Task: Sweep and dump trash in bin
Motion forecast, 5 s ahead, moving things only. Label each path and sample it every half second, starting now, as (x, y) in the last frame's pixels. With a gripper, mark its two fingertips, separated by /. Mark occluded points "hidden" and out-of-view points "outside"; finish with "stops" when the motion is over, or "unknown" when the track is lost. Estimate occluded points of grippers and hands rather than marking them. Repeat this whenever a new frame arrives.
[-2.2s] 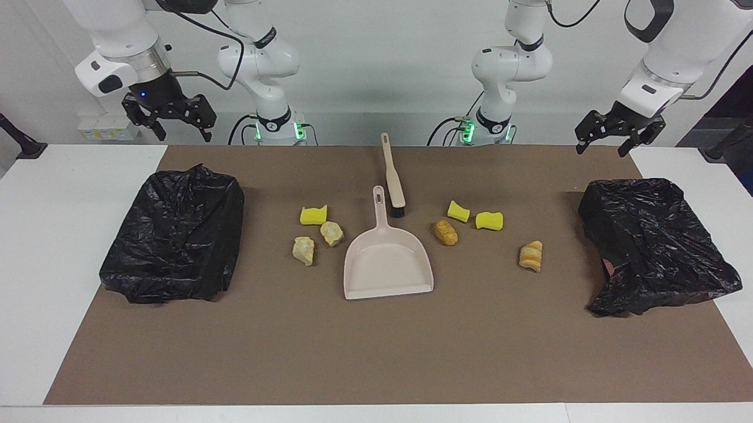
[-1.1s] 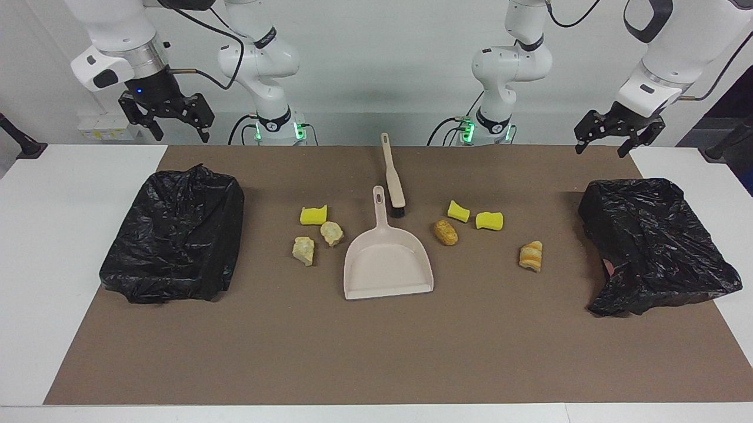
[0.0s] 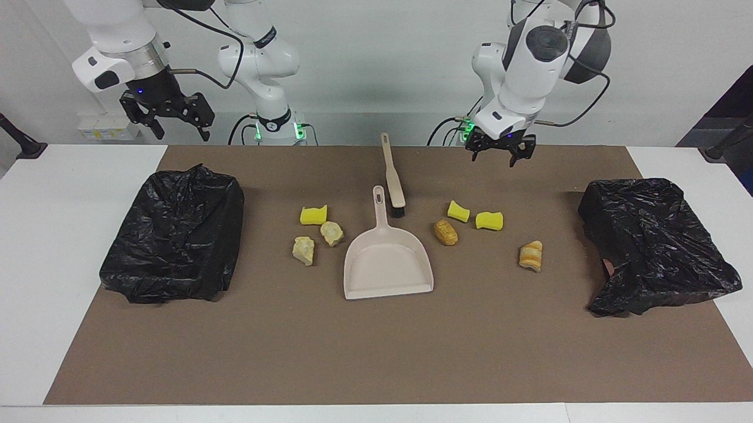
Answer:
beige hand brush: (393, 179) (393, 179) (393, 179) (393, 179) (390, 179) (415, 180) (465, 196) (506, 211) (541, 230) (546, 234) (531, 224)
striped croissant piece: (531, 255) (531, 255) (531, 255) (531, 255) (531, 255) (531, 255) (531, 255) (531, 255) (531, 255) (527, 255) (514, 247)
robot's left gripper: (478, 159)/(513, 164) (410, 169)/(441, 173) (368, 155)/(396, 157) (373, 162)/(400, 163) (382, 165)/(391, 166) (403, 161)/(411, 161) (453, 174)/(461, 173) (498, 192)/(507, 192) (533, 211)/(541, 212) (546, 221)/(554, 223) (514, 205)/(522, 206)
robot's right gripper: (163, 136)/(205, 138) (163, 136)/(205, 137) (164, 135)/(206, 137) (165, 134)/(206, 136) (164, 134)/(206, 135) (164, 134)/(206, 136) (206, 142)/(247, 141) (304, 192)/(341, 191) (353, 209)/(385, 208) (362, 210)/(391, 207) (372, 212)/(386, 210)

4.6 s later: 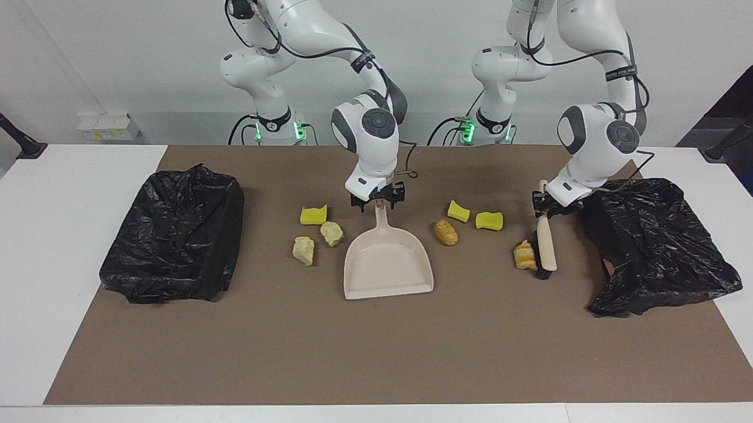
beige dustpan: (387, 255) (387, 255) (382, 235) (379, 210) (386, 205) (397, 208) (402, 208) (402, 208) (399, 208) (395, 208) (393, 207)
beige hand brush: (545, 234) (526, 221) (515, 212) (500, 207) (484, 203) (472, 202) (447, 197) (443, 194) (450, 198) (468, 218) (454, 232)
yellow sponge piece: (459, 211) (459, 211) (459, 211) (454, 210) (447, 208) (439, 205) (420, 191) (410, 190) (402, 190) (397, 190) (394, 189)
yellow sponge piece: (489, 220) (489, 219) (488, 219) (480, 217) (467, 215) (454, 213) (424, 203) (415, 205) (406, 207) stops
brown bread roll: (446, 233) (446, 233) (446, 233) (446, 233) (445, 233) (443, 233) (423, 235) (420, 238) (417, 241) (416, 243) (412, 237)
striped croissant piece: (526, 255) (510, 244) (502, 240) (494, 238) (480, 235) (466, 234) (438, 230) (432, 230) stops
robot's left gripper: (540, 217)/(548, 218) (509, 202)/(517, 202) (504, 197)/(512, 196) (491, 192)/(498, 190) (470, 189)/(477, 187) (462, 188)/(469, 187) (435, 180)/(442, 180) (426, 171)/(434, 173) (456, 180)/(464, 184) (478, 202)/(486, 206) (468, 220)/(475, 225)
robot's right gripper: (363, 210)/(391, 207) (374, 212)/(384, 211) (341, 189)/(352, 185) (327, 184)/(332, 175) (341, 186)/(345, 178) (352, 186)/(356, 179) (358, 185)/(363, 178) (358, 185)/(362, 178) (354, 185)/(359, 178) (351, 185)/(356, 178) (347, 188)/(351, 180)

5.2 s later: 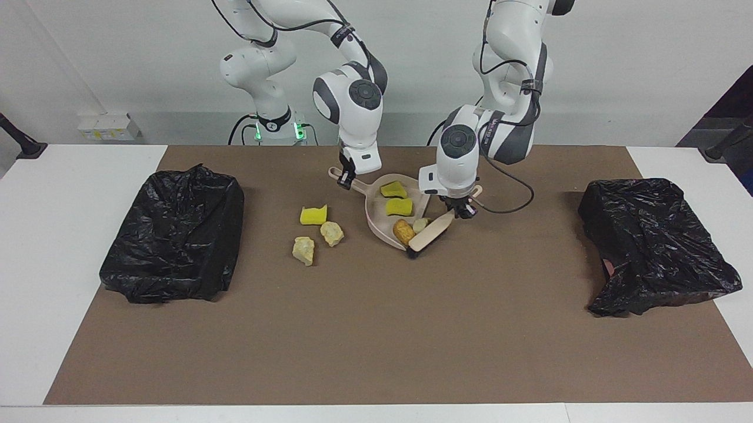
beige dustpan: (392, 208) (392, 208) (390, 211) (360, 215) (257, 195) (172, 185) (148, 183) (146, 182) (143, 186) (144, 188) (149, 174)
beige hand brush: (438, 226) (418, 201) (443, 208) (453, 210) (414, 187) (401, 178) stops
yellow sponge piece: (393, 190) (392, 190) (390, 194) (360, 195) (261, 175) (179, 166) (155, 166) (161, 170) (166, 175) (179, 188) (191, 196)
yellow sponge piece: (399, 207) (385, 196) (385, 203) (353, 204) (248, 183) (165, 175) (145, 176) (152, 181) (155, 186) (169, 194) (183, 199)
brown bread roll: (405, 233) (381, 220) (378, 223) (340, 227) (232, 209) (148, 197) (142, 200) (181, 213) (203, 218) stops
striped croissant piece: (421, 227) (398, 212) (400, 216) (368, 218) (263, 199) (179, 191) (171, 191) (201, 196) (212, 197) stops
robot's left gripper: (451, 211)/(457, 216) (424, 183)/(430, 188) (448, 189)/(455, 193) (455, 190)/(463, 193) (409, 167)/(417, 168) (394, 162)/(401, 162) (394, 167)/(411, 166) (425, 189)/(452, 182) (468, 193)/(501, 192) (543, 198)/(578, 199) (590, 193)/(624, 192)
robot's right gripper: (347, 188)/(351, 181) (346, 188)/(351, 181) (343, 191)/(347, 184) (307, 190)/(314, 182) (194, 165)/(203, 157) (103, 150)/(114, 142) (75, 159)/(82, 149) (74, 165)/(78, 154) (74, 161)/(79, 150) (82, 158)/(87, 148) (99, 135)/(105, 125)

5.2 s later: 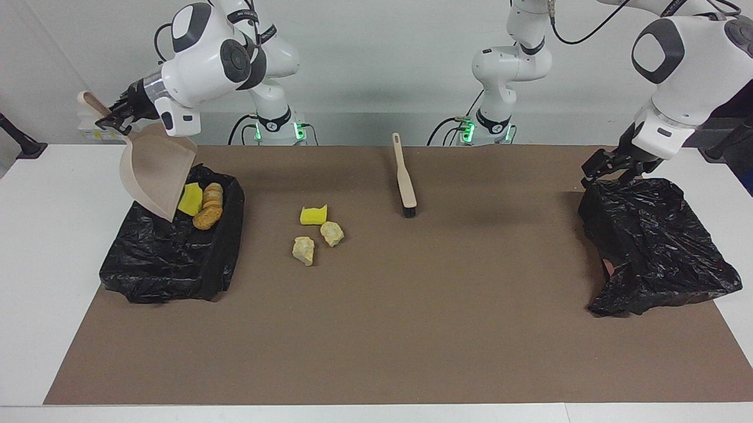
beige dustpan: (152, 165) (182, 160) (255, 176) (328, 202) (399, 241) (429, 273) stops
robot's left gripper: (588, 185)/(622, 182) (578, 171)/(613, 168) (576, 162)/(613, 162) (575, 163)/(613, 163) (574, 162)/(612, 163) (572, 161)/(611, 162) (572, 162)/(611, 163) (572, 162)/(611, 163) (541, 170)/(580, 174) (483, 197)/(521, 202) (435, 216)/(470, 220)
robot's right gripper: (99, 125)/(105, 115) (113, 100)/(122, 92) (217, 122)/(229, 118) (308, 145)/(320, 143) (388, 197)/(400, 195) (408, 224)/(419, 223) (406, 229)/(417, 227) (389, 208)/(422, 203) (387, 164)/(417, 156) (386, 148)/(412, 139) (385, 158)/(411, 150)

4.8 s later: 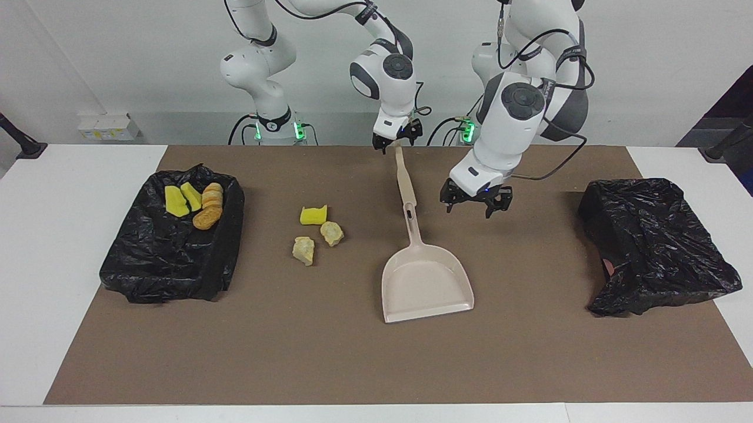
beige dustpan: (426, 277) (426, 277) (426, 277) (430, 281) (440, 285) (427, 268) (424, 247) (408, 234) (416, 233) (413, 228) (407, 227)
beige hand brush: (404, 179) (404, 179) (404, 179) (365, 175) (311, 192) (277, 226) (319, 225) (341, 217) (346, 215) (358, 209) (370, 198)
yellow sponge piece: (313, 215) (313, 215) (313, 215) (313, 215) (313, 215) (313, 215) (316, 214) (323, 211) (328, 208) (338, 204) (342, 207)
pale bread chunk: (332, 233) (332, 233) (332, 233) (332, 233) (332, 233) (333, 232) (346, 222) (357, 212) (362, 209) (374, 205) (390, 207)
pale bread chunk: (304, 250) (304, 250) (304, 250) (304, 250) (304, 250) (306, 249) (337, 238) (358, 232) (363, 230) (374, 227) (393, 222)
robot's left gripper: (452, 210)/(488, 215) (415, 221)/(449, 223) (398, 228)/(428, 226) (407, 230)/(418, 229) (431, 231)/(442, 231) (461, 221)/(471, 227) (471, 218)/(477, 227) (454, 214)/(458, 222) (482, 226)/(484, 235) (463, 216)/(465, 225) (456, 215)/(457, 223)
robot's right gripper: (385, 153)/(410, 144) (388, 159)/(409, 153) (392, 158)/(400, 156) (362, 146)/(370, 145) (303, 167)/(312, 167) (267, 201)/(277, 200) (310, 199)/(318, 198) (331, 192)/(339, 191) (321, 189)/(330, 188) (345, 185)/(353, 183) (367, 172)/(375, 170)

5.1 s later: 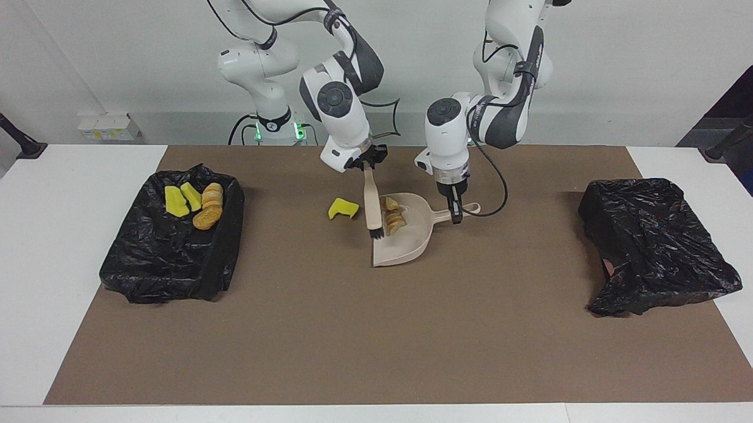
beige dustpan: (406, 227) (400, 226) (399, 223) (398, 223) (411, 228) (432, 236) (471, 232) (530, 222) (598, 214) (657, 212) (686, 215)
beige hand brush: (372, 196) (309, 178) (327, 189) (367, 199) (371, 185) (363, 163) (380, 162) (385, 167) stops
yellow sponge piece: (342, 208) (342, 208) (347, 207) (386, 206) (404, 208) (423, 215) (461, 210) (517, 200) (581, 193) (635, 192) (657, 196)
pale bread chunk: (392, 207) (369, 215) (365, 216) (387, 220) (403, 224) (423, 231) (461, 226) (521, 217) (589, 210) (644, 208) (665, 214)
pale bread chunk: (395, 221) (387, 220) (385, 217) (403, 221) (420, 228) (441, 237) (479, 234) (539, 224) (606, 215) (666, 209) (693, 210)
robot's left gripper: (455, 215)/(457, 223) (448, 214)/(450, 222) (445, 209)/(447, 217) (445, 210)/(446, 218) (456, 218)/(458, 227) (476, 227)/(478, 236) (522, 226)/(525, 236) (587, 214)/(592, 224) (659, 199)/(666, 209) (725, 185)/(733, 194) outside
robot's right gripper: (361, 168)/(370, 166) (302, 148)/(311, 148) (322, 165)/(330, 164) (362, 177)/(370, 176) (357, 166)/(365, 165) (346, 136)/(355, 136) (374, 139)/(382, 138) (380, 148)/(387, 148) (376, 148)/(391, 147) (359, 168)/(387, 168) (323, 189)/(355, 192)

